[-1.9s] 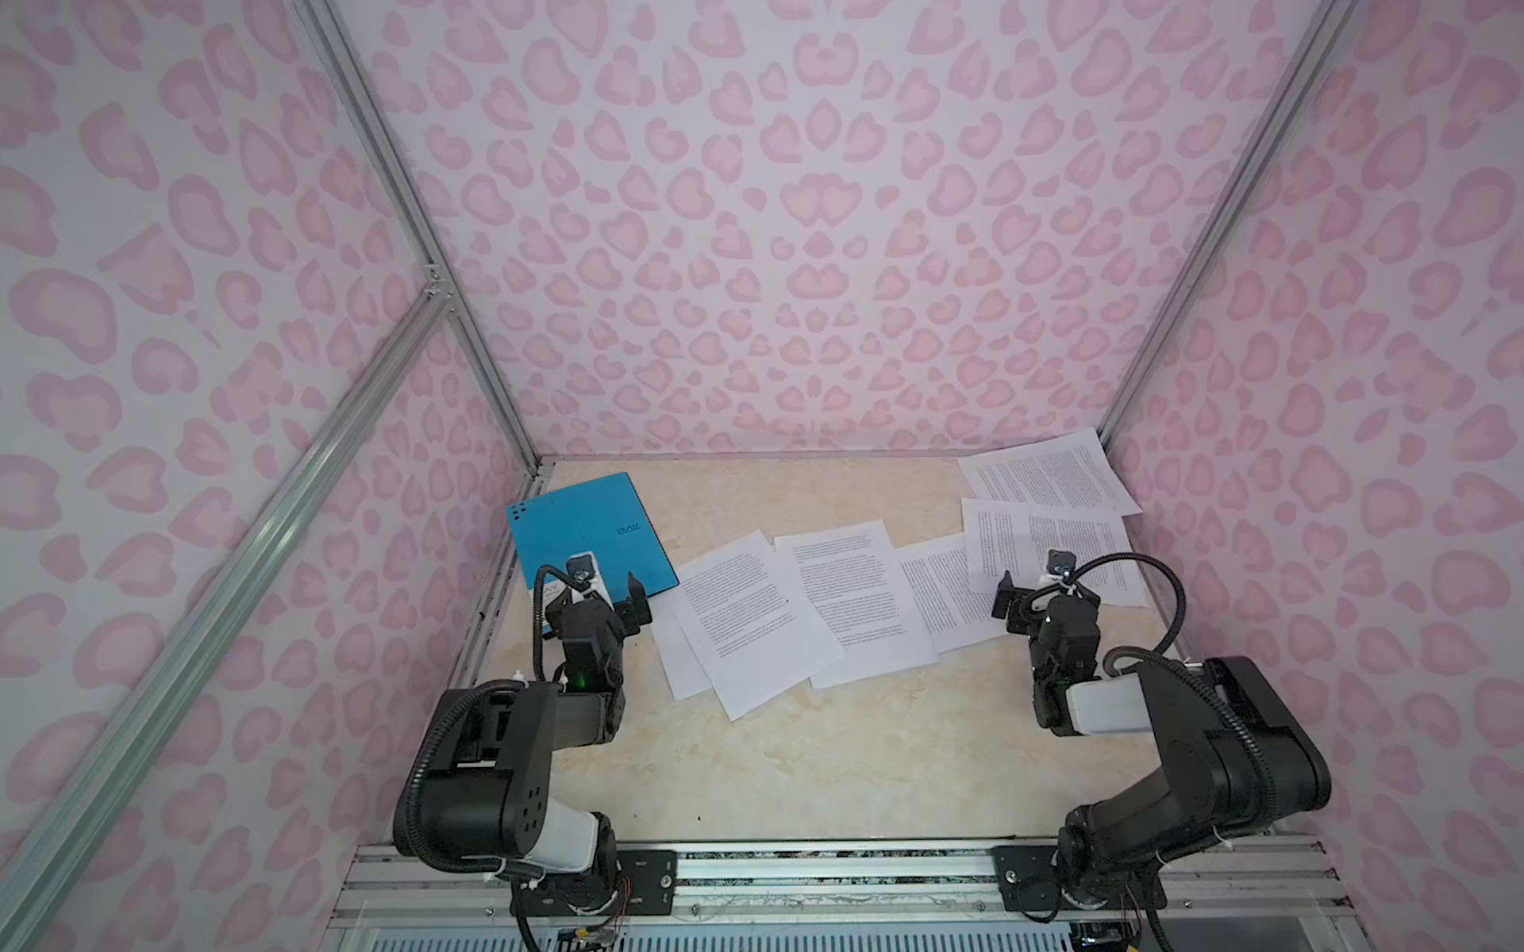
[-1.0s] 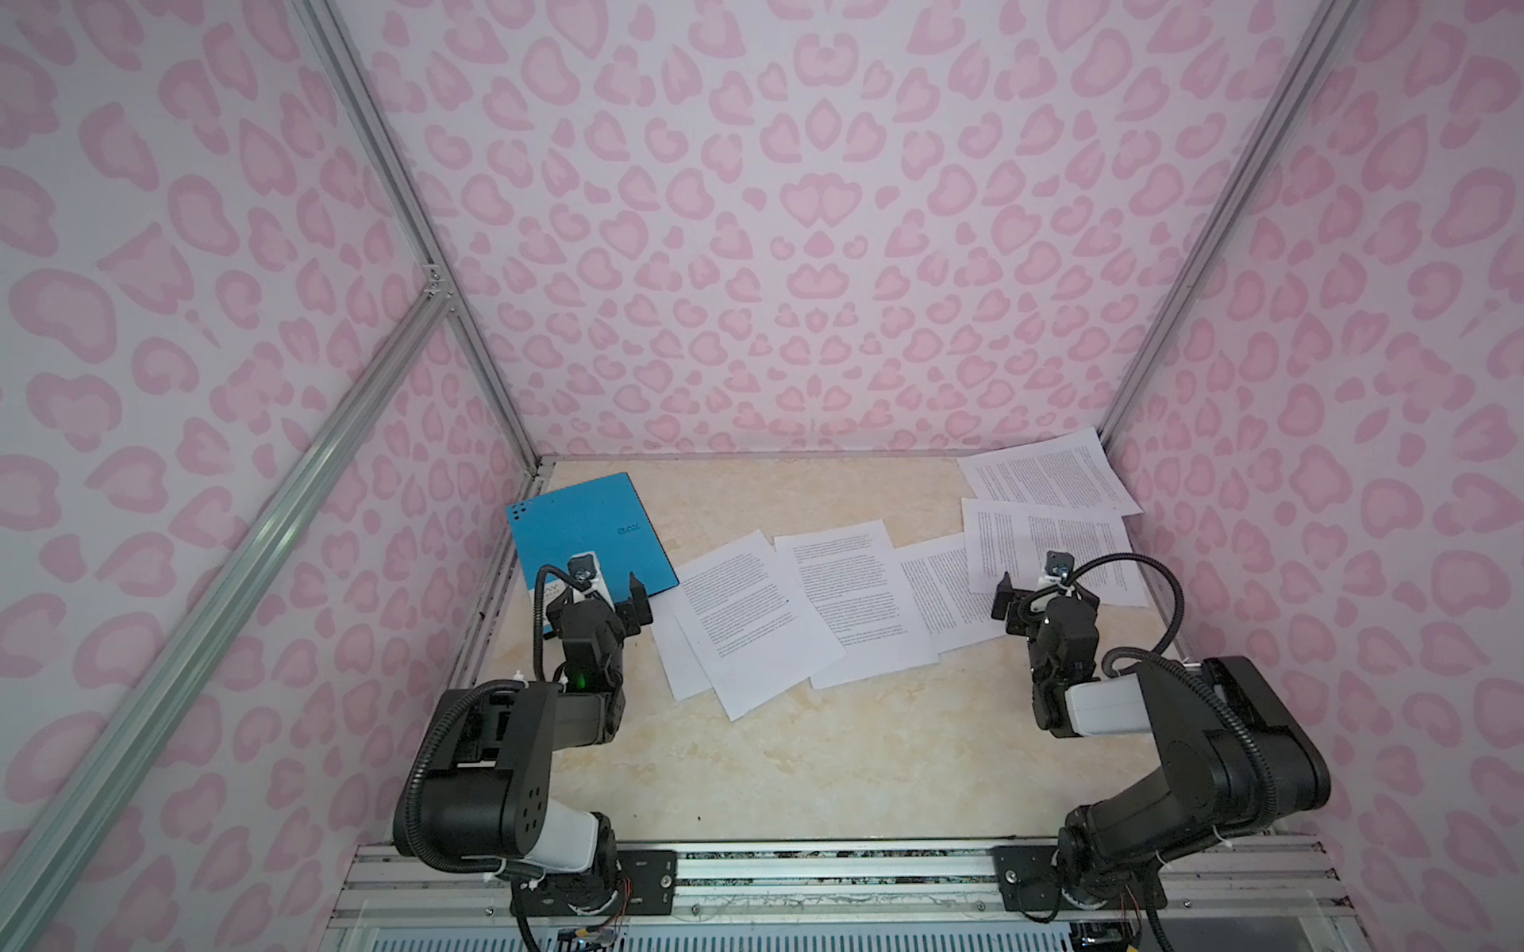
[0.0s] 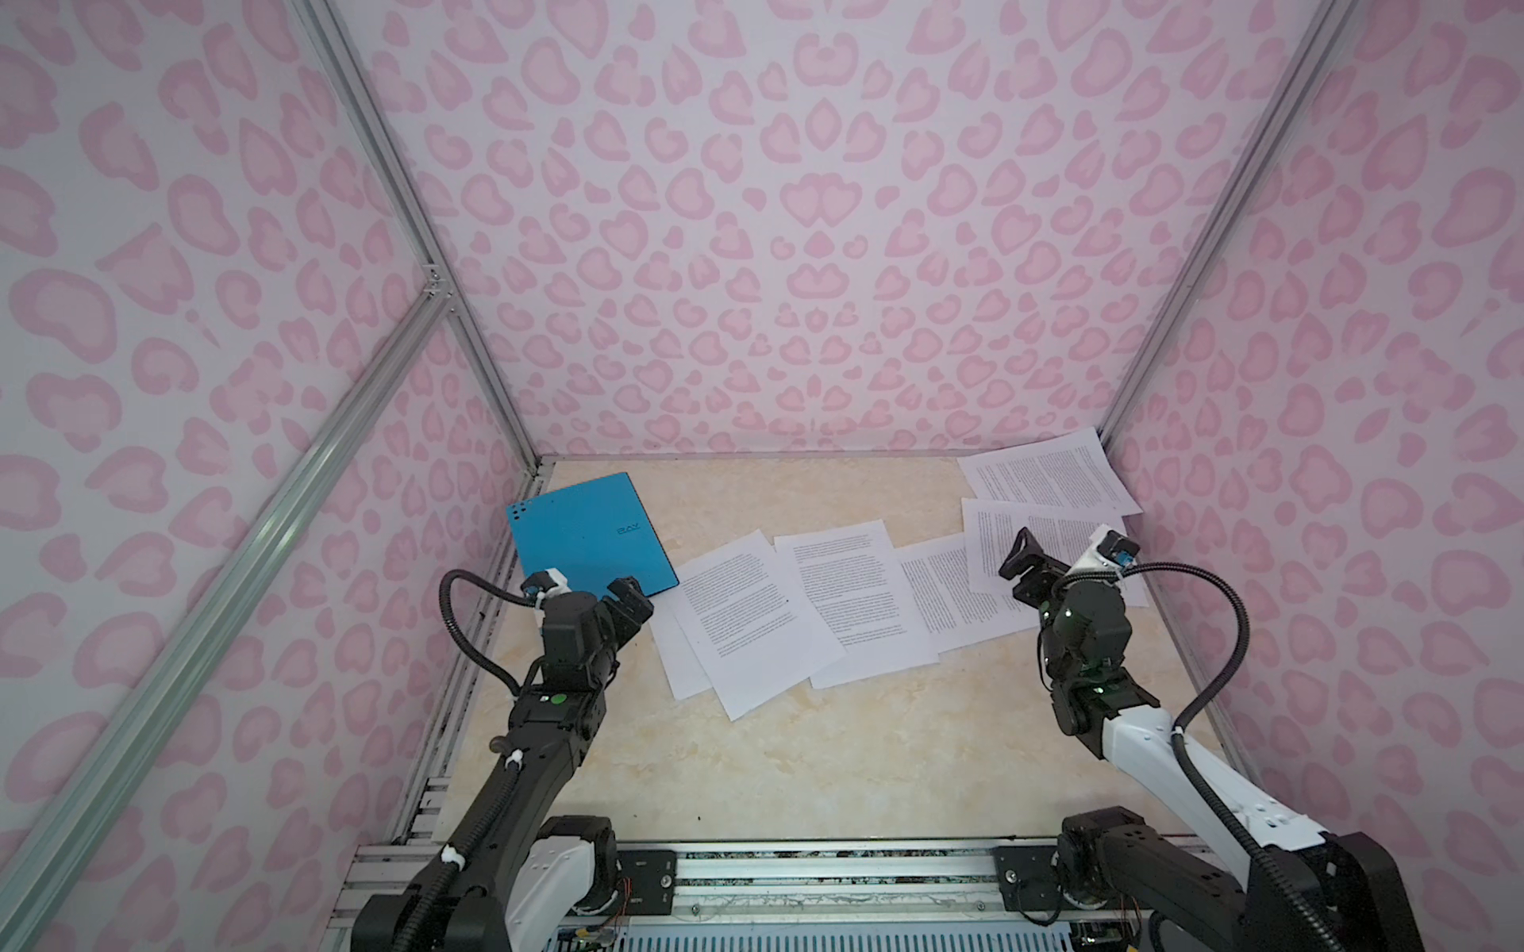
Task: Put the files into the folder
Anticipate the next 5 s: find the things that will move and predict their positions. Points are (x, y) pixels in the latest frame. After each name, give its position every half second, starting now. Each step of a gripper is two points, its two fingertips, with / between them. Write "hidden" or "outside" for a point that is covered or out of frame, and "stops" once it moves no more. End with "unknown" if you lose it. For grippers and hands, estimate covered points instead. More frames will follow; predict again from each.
blue folder with black interior: (593, 543) (593, 543) (593, 543) (593, 543) (593, 543) (593, 543) (608, 558) (615, 580) (621, 602) (645, 619) (677, 631)
robot's left gripper: (592, 618)/(633, 579) (611, 648)/(619, 599) (610, 632)/(612, 582) (610, 621)/(609, 575) (609, 608)/(604, 569) (603, 589)/(598, 567) (601, 579)/(600, 577) (610, 618)/(610, 616) (616, 666)/(616, 664) (645, 661)/(645, 659) (673, 679)/(673, 678)
robot's right gripper: (1020, 531)/(1076, 558) (897, 595)/(946, 605) (862, 603)/(906, 604) (858, 603)/(902, 604) (850, 608)/(893, 608) (846, 609)/(888, 609) (845, 607)/(886, 605) (842, 606)/(884, 602) (833, 609)/(876, 605) (828, 610)/(871, 608) (773, 621)/(810, 621)

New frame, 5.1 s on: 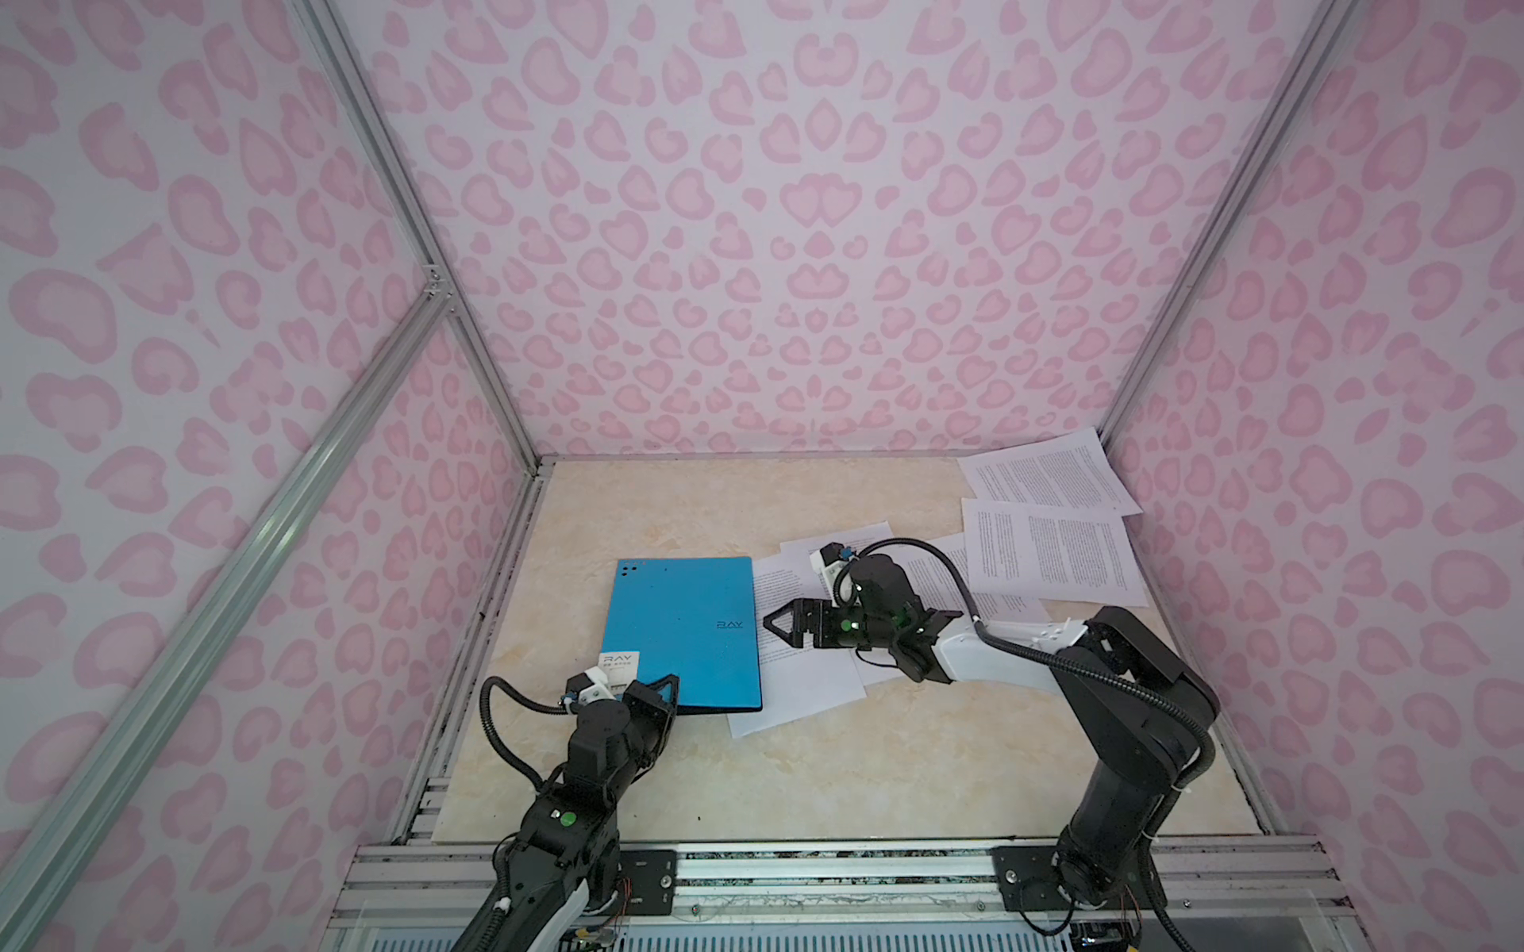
blue folder with black interior: (681, 633) (688, 633) (693, 632) (695, 629) (695, 625) (731, 611) (780, 594) (818, 596) (828, 621) (819, 623) (783, 639)
printed paper sheet: (779, 640) (782, 642) (785, 644) (787, 646) (790, 649) (815, 642) (847, 632) (875, 642) (886, 666) stops
printed paper sheet: (860, 605) (861, 606) (865, 608) (869, 609) (873, 609) (887, 605) (906, 599) (917, 599) stops
robot's left gripper: (674, 679)/(674, 678) (679, 674)/(680, 672) (686, 670)/(686, 668) (689, 664)/(690, 663) (691, 660)/(691, 658) (689, 668)/(707, 632) (672, 659)/(713, 631) (651, 659)/(703, 636) (648, 663)/(702, 643) (661, 657)/(710, 633) (585, 610)/(636, 581)
robot's right gripper: (766, 621)/(803, 622) (741, 613)/(777, 617) (736, 617)/(773, 622) (733, 616)/(768, 626) (741, 606)/(760, 616) (775, 566)/(775, 567) (828, 538)/(829, 539) (843, 556)/(844, 556) (855, 578)/(864, 579) (784, 567)/(806, 568) (629, 648)/(665, 629)

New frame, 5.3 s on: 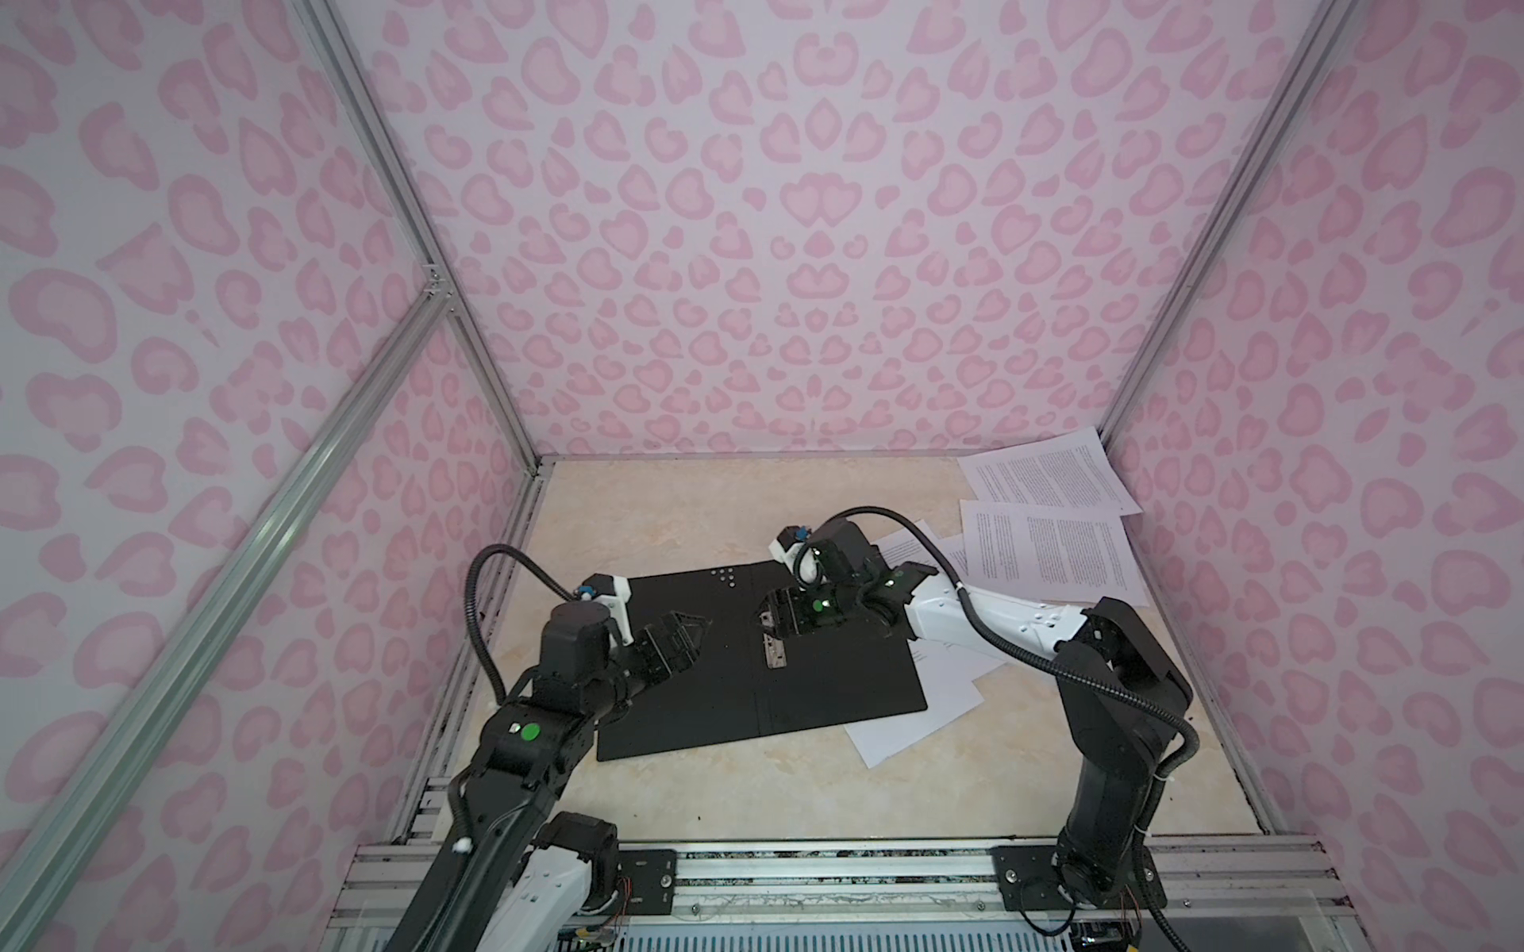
robot's left gripper: (658, 648)/(704, 622) (718, 669)/(752, 639) (718, 658)/(751, 630) (712, 659)/(747, 631) (710, 656)/(746, 628) stops
robot's right gripper: (746, 624)/(776, 616) (779, 666)/(794, 664) (764, 664)/(774, 664) (768, 663)/(771, 663) (779, 660)/(780, 660) (773, 634)/(785, 634) (781, 657)/(794, 656) (878, 643)/(911, 650) (963, 653)/(998, 679) (938, 664)/(967, 685) (928, 683)/(953, 702)

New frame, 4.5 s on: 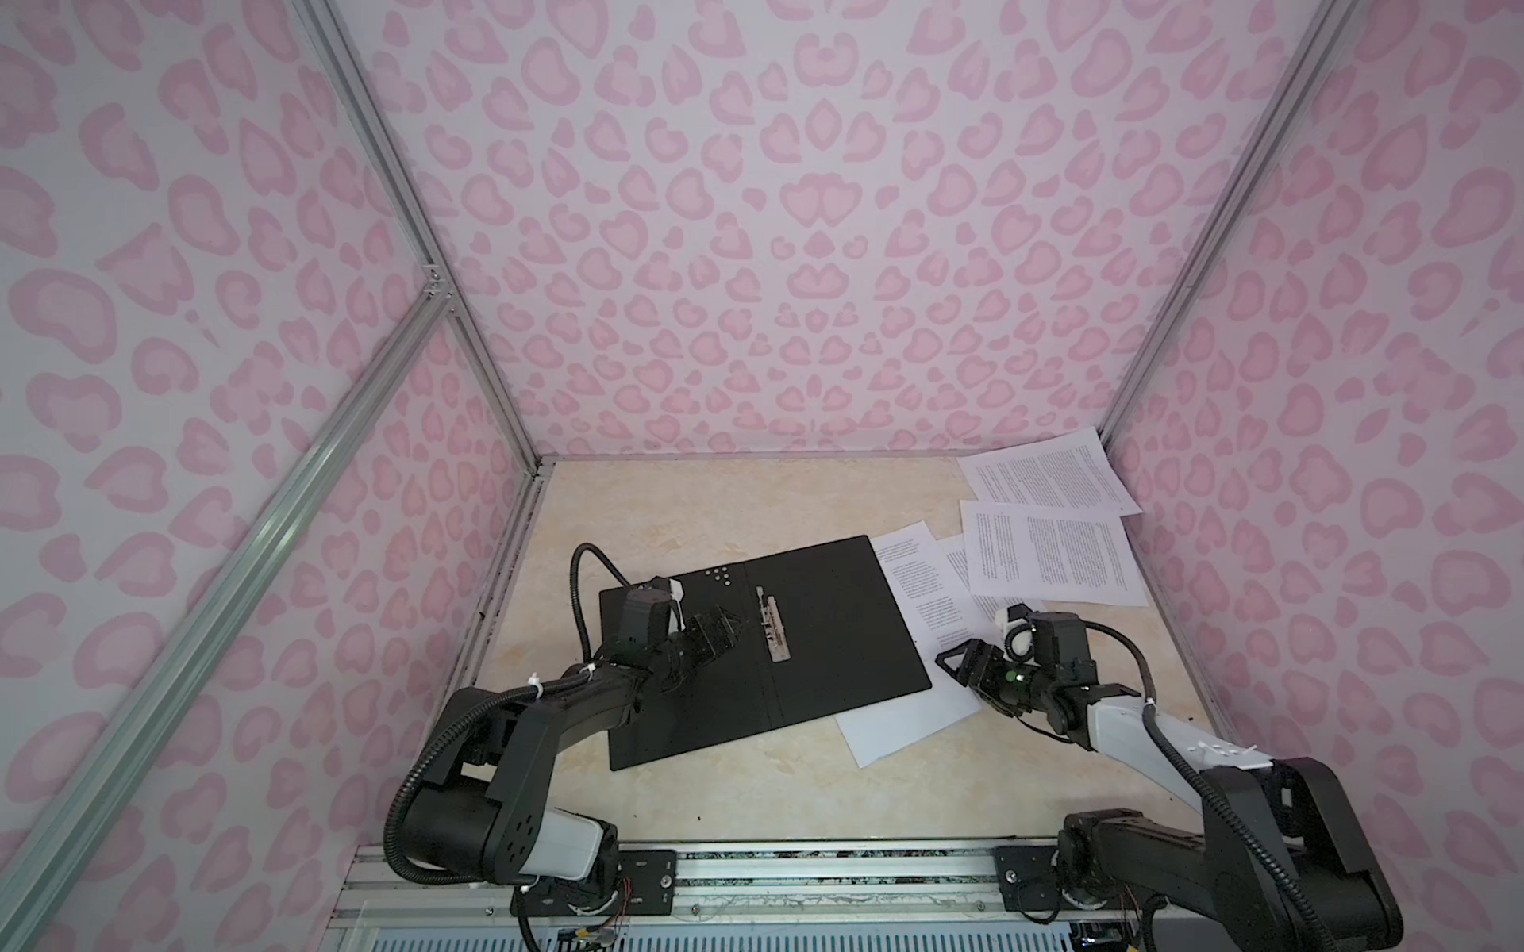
printed paper sheet: (883, 669) (876, 673) (869, 676) (871, 676) (872, 676) (892, 671) (921, 658) (935, 630) (915, 604) (868, 587) (821, 571)
robot's right gripper: (938, 664)/(967, 685) (928, 683)/(953, 702) (915, 693)/(939, 711) (911, 679)/(935, 703) (922, 684)/(938, 700) (936, 701)/(938, 703) (969, 642)/(970, 643) (971, 586)/(972, 587) (932, 534)/(934, 535) (845, 476)/(847, 477) (859, 473)/(860, 475)

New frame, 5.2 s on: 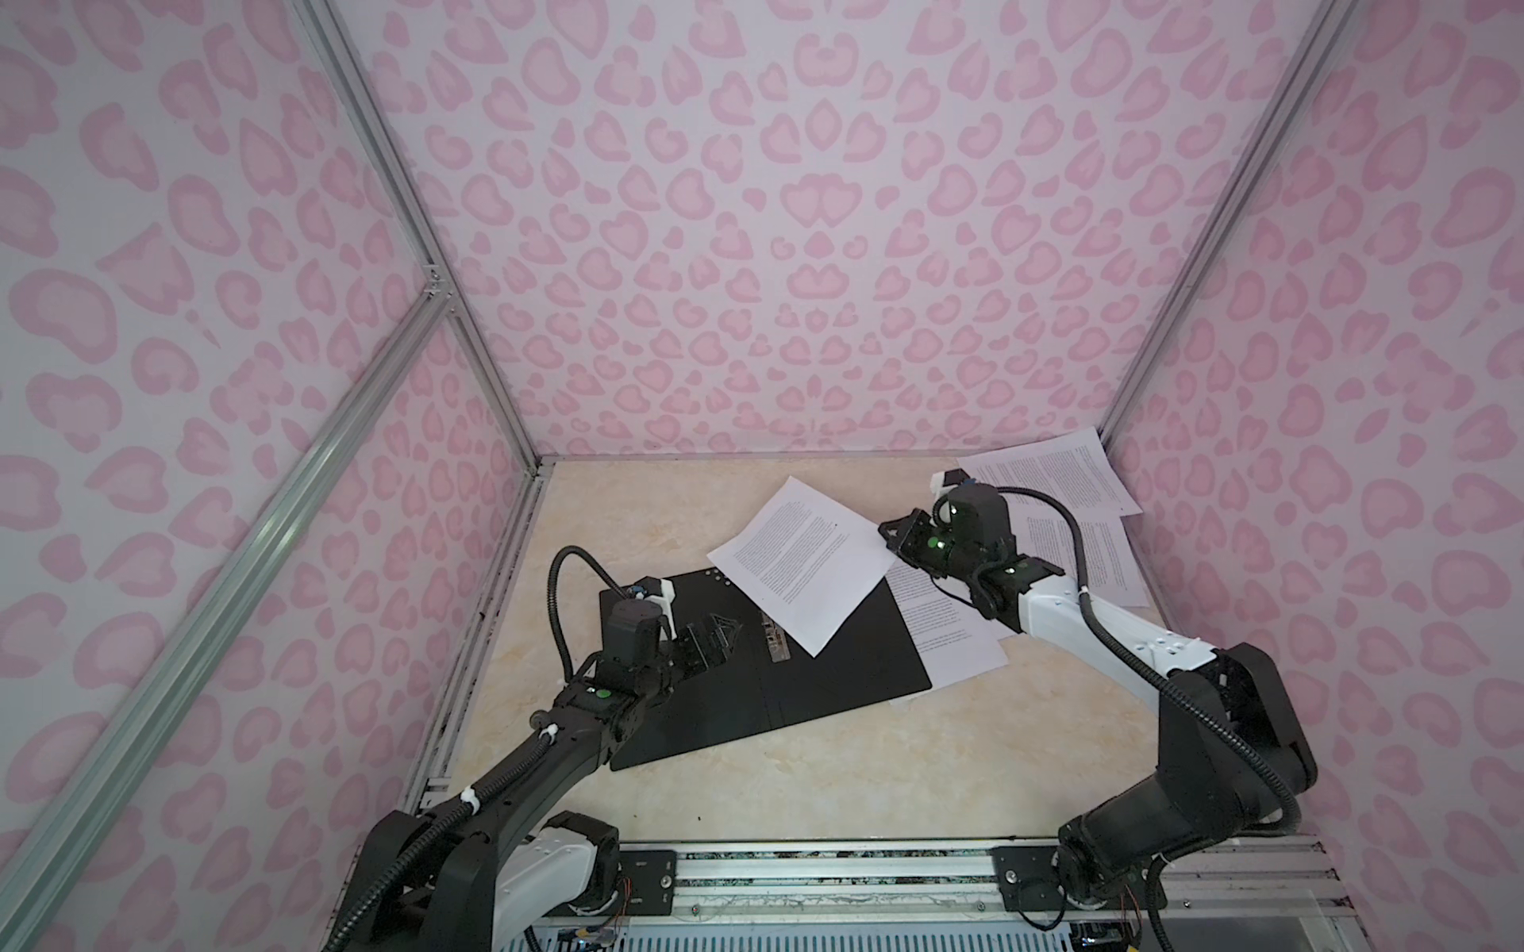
printed paper sheet: (803, 564) (845, 600) (838, 614) stops
robot's right gripper: (881, 524)/(882, 525) (906, 572)/(907, 573) (901, 587)/(902, 588) (895, 607)/(896, 608) (873, 630)/(896, 652) (857, 628)/(890, 637) (880, 641)/(891, 641) stops

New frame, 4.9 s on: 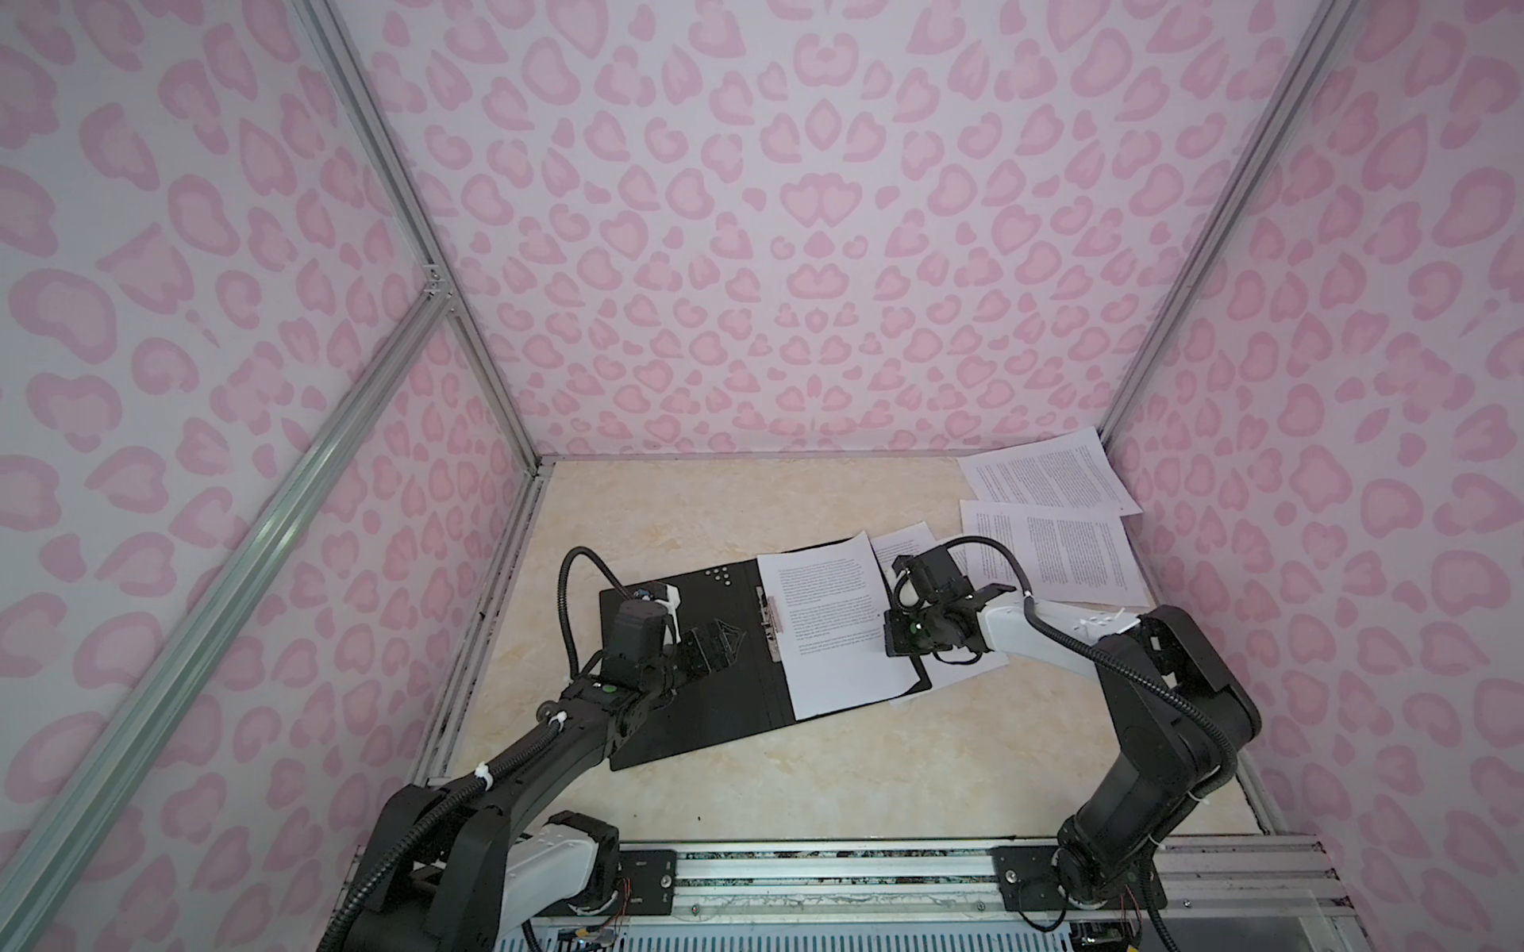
blue folder with black interior: (762, 647) (762, 647) (762, 647) (762, 647) (762, 647) (762, 647) (762, 647) (762, 647) (760, 643) (757, 608) (753, 571)
printed paper sheet: (836, 626) (836, 626) (836, 626) (839, 626) (841, 626) (841, 626) (841, 626) (841, 626) (837, 618) (835, 589) (831, 559)
robot's left gripper: (696, 654)/(740, 634) (696, 655)/(740, 634) (696, 655)/(740, 634) (696, 654)/(740, 634) (699, 644)/(742, 627) (683, 623)/(724, 619) (679, 624)/(721, 618) stops
robot's right gripper: (886, 639)/(887, 639) (884, 638)/(885, 638) (883, 639)/(884, 639) (874, 637)/(898, 635) (858, 612)/(896, 606) (776, 612)/(805, 603) (767, 621)/(783, 616) (767, 623)/(778, 620) (770, 621)/(775, 620) (771, 583)/(775, 583) (769, 549)/(772, 550)

